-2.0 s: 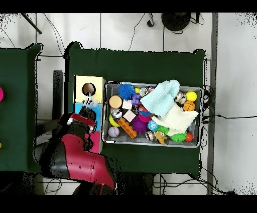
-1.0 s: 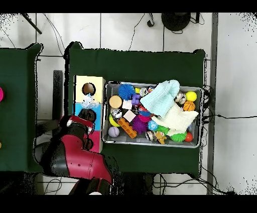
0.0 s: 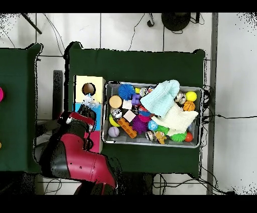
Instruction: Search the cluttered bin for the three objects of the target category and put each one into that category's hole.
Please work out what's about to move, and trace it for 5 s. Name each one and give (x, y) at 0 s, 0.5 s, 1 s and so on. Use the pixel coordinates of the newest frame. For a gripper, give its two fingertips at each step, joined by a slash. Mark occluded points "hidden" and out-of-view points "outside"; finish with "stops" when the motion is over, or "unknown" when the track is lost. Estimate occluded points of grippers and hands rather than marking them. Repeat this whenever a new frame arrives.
gripper: (88, 105)/(88, 105) (91, 104)/(91, 104) (92, 97)/(92, 97) (93, 91)/(93, 91) (92, 90)/(92, 90) (95, 90)/(95, 90) (97, 89)/(97, 89) (101, 90)/(101, 90) (103, 91)/(103, 91) (102, 91)/(103, 91) (98, 89)/(107, 90)

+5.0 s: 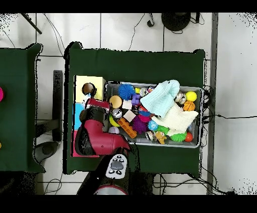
blue and white toy in clear wrap: (89, 100) (89, 100) (89, 100) (87, 100) (85, 101) (84, 102) (84, 102) (84, 103) (87, 105) (88, 106) (88, 107)
gripper: (99, 89)/(107, 91) (96, 87)/(105, 89) (91, 87)/(99, 89) (85, 89)/(94, 90) (82, 90)/(90, 91) (80, 91)/(88, 93) (79, 92)/(88, 94) (81, 94)/(90, 95) (86, 97)/(94, 98) (88, 100)/(96, 101) (88, 100)/(96, 102)

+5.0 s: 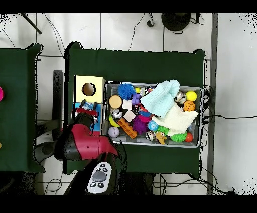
blue and white toy in clear wrap: (88, 107) (88, 108) (87, 109) (87, 112) (88, 115) hidden hidden hidden hidden hidden hidden
gripper: (88, 100)/(96, 102) (87, 101)/(96, 102) (87, 101)/(95, 103) (86, 104)/(94, 105) (86, 105)/(95, 106) (87, 106)/(95, 107) (88, 107)/(96, 108) stops

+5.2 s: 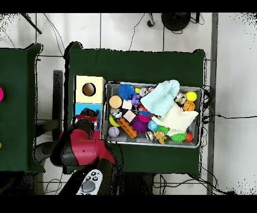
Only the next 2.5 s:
gripper: (89, 108)/(97, 109) (99, 108)/(107, 110) (121, 108)/(129, 111) (132, 110)/(140, 113) (129, 116)/(137, 118) (134, 117)/(142, 119)

